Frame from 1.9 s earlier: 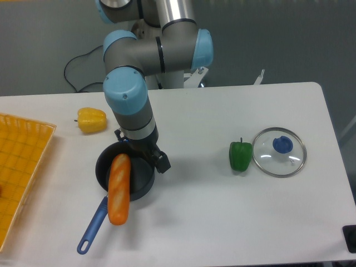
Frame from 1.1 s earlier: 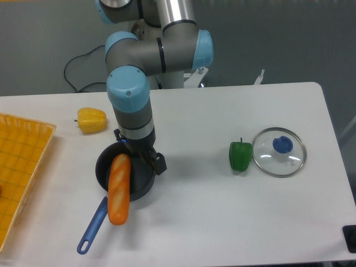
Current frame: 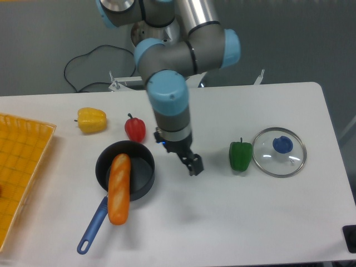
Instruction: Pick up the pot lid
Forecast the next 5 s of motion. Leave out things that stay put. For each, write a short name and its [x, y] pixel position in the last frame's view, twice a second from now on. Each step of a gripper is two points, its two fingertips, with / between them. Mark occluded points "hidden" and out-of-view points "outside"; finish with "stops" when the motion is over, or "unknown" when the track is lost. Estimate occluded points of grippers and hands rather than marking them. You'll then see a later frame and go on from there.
gripper: [191, 173]/[170, 152] [222, 171]/[207, 146] [240, 170]/[226, 144] [259, 165]/[245, 140] [267, 165]/[254, 140] [277, 163]/[264, 139] [280, 161]/[268, 136] [288, 160]/[276, 136] [290, 159]/[277, 134] stops

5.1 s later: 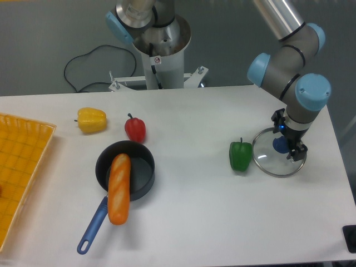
glass pot lid with blue knob: [279, 152] [279, 152] [279, 152] [279, 152] [279, 152] [279, 152] [279, 152] [281, 152] [281, 152] [269, 149] [258, 146]
gripper: [289, 157]/[276, 133] [288, 157]/[276, 133] [288, 157]/[275, 133] [289, 155]/[279, 134] [288, 155]/[276, 136] [287, 155]/[276, 135] [286, 154]/[277, 138] [288, 153]/[281, 141] [289, 153]/[282, 141] [289, 154]/[282, 141] [274, 148]/[266, 135]

